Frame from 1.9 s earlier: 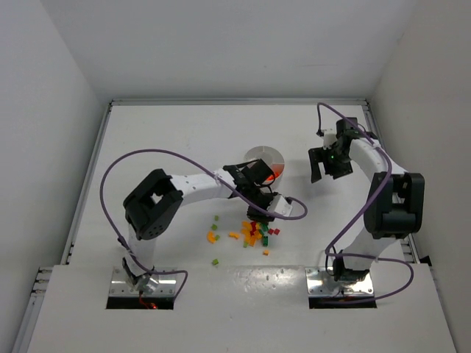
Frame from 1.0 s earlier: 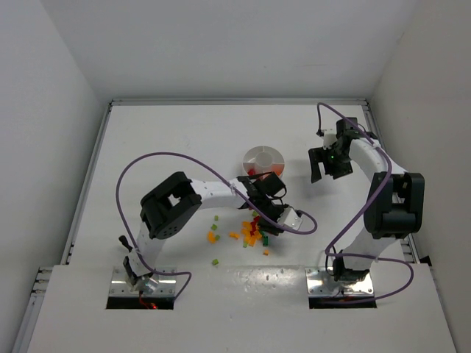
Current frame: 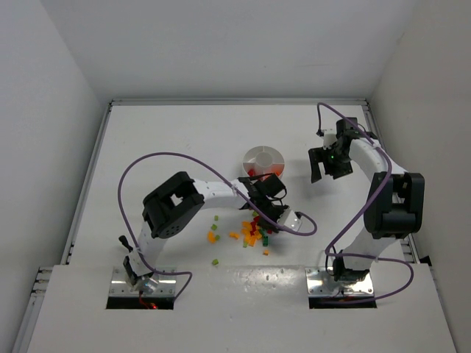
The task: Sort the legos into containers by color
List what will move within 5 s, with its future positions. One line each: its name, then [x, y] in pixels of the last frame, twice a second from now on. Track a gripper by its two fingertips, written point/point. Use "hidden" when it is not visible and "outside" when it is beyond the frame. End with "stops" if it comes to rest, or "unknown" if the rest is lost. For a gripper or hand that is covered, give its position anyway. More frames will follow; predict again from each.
robot's left gripper: [281, 229]/[279, 233] [280, 198]/[280, 201] [265, 168]/[266, 171] [257, 164]/[259, 166] [255, 163]/[259, 170] [268, 202]/[267, 213] [269, 220]/[268, 231] [272, 226]/[271, 236] [272, 226]/[272, 231] [264, 213]/[264, 217] [245, 167]/[246, 170]
robot's right gripper: [313, 181]/[333, 178] [312, 181]/[332, 178] [311, 180]/[331, 177] [311, 178]/[331, 175] [311, 177]/[331, 174] [310, 178]/[333, 174] [310, 180]/[332, 177] [310, 181]/[332, 178] [314, 182]/[338, 178] [324, 170]/[350, 166] [327, 176]/[352, 168]

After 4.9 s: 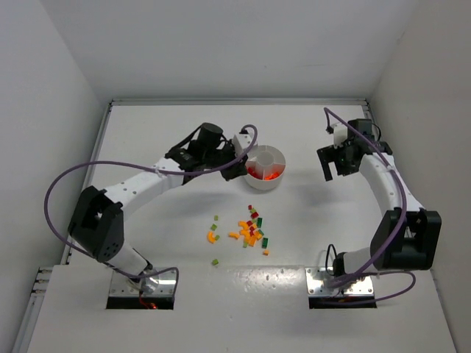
white round divided container: [264, 167] [264, 167] [264, 167] [257, 172] stops
red square lego: [254, 174] [254, 174] [254, 174] hidden [248, 182] hidden hidden hidden [248, 182] [248, 182] hidden
orange curved lego: [244, 224] [244, 224] [244, 224] [244, 224] [244, 224] [244, 224] [243, 224] [238, 223] [233, 222] stops
robot's left gripper: [247, 169]/[248, 172] [249, 165]/[251, 168] [252, 162]/[256, 168] [246, 173]/[251, 181] [246, 169]/[250, 177] [239, 209]/[239, 213] [245, 222]/[245, 225] [247, 219]/[247, 225] [224, 211]/[225, 218] [239, 215]/[240, 223] [250, 215]/[251, 223]
robot's right gripper: [327, 176]/[352, 168] [322, 177]/[347, 168] [320, 177]/[345, 170] [317, 177]/[340, 172] [314, 177]/[338, 173] [312, 179]/[334, 176] [311, 182]/[334, 179] stops

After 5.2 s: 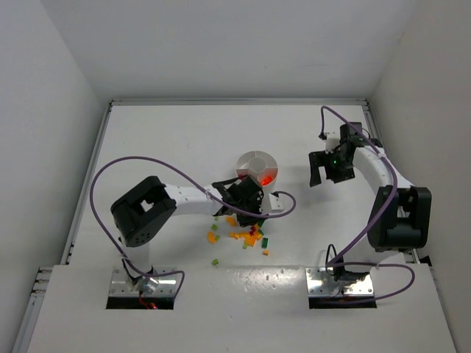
robot's left gripper: [254, 216]/[255, 224] [258, 218]/[260, 225] [254, 219]/[255, 222] [250, 198]/[251, 201] [251, 180]/[252, 184] [250, 177]/[253, 183] [249, 175]/[252, 182] [261, 208]/[262, 215] stops

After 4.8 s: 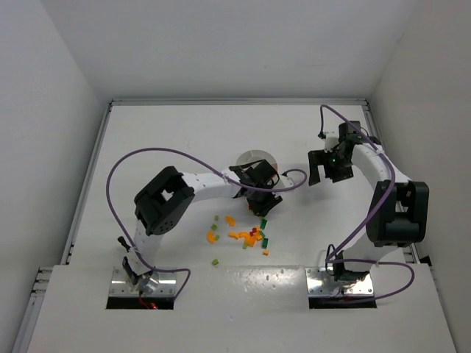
white round divided container: [256, 172] [256, 172] [256, 172] [256, 172] [256, 172] [252, 180] [243, 191] [242, 183] [247, 174] [251, 168] [251, 168]
red square lego: hidden hidden hidden [249, 181] [249, 181] [247, 189] [238, 201] [245, 193] [251, 184] [255, 178] hidden
red square lego: hidden hidden hidden [254, 182] [254, 182] [251, 190] [242, 202] [249, 192] [254, 183] [258, 177] hidden
red lego brick: hidden hidden hidden [257, 182] [257, 182] [254, 189] [244, 201] [250, 190] [256, 182] [260, 176] [260, 176]
red rectangular lego: hidden hidden hidden hidden hidden [249, 188] [240, 200] [248, 190] [253, 182] [257, 176] hidden
robot's left gripper: [262, 208]/[266, 215] [262, 208]/[265, 214] [263, 208]/[264, 212] [262, 176]/[263, 179] [259, 168]/[262, 173] [253, 177]/[254, 180] [243, 188]/[244, 192] [248, 182]/[249, 184] [257, 165]/[261, 172] [256, 154]/[261, 163] [233, 186]/[237, 194]

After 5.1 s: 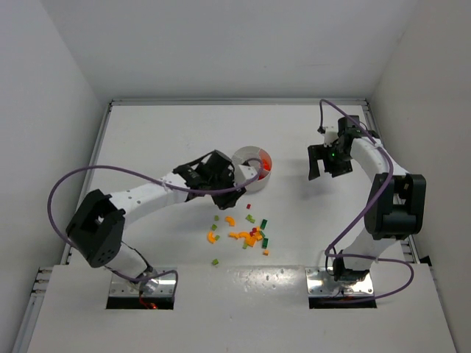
robot's left gripper: [231, 197]/[235, 205] [236, 205]/[241, 210] [245, 202]/[252, 208] [249, 203]/[256, 209] [249, 205]/[251, 208] [247, 202]/[249, 204] [249, 166]/[250, 168] [251, 170]/[252, 171] [251, 171]/[255, 177] [253, 169]/[257, 175] [254, 167]/[257, 171]

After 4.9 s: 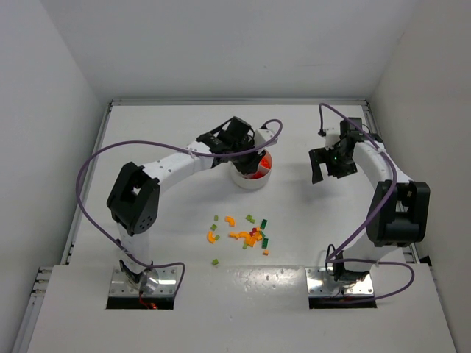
small dark red lego: [253, 232] [253, 232] [253, 232] [253, 232] [253, 232] [253, 233] hidden hidden [261, 226] stops
robot's left gripper: [254, 167]/[257, 171] [254, 166]/[257, 171] [251, 178]/[253, 181] [245, 218]/[245, 221] [249, 228]/[249, 232] [251, 229]/[252, 236] [259, 226]/[260, 232] [262, 222]/[263, 229] [248, 222]/[249, 230] [251, 214]/[251, 226] [256, 213]/[256, 227]

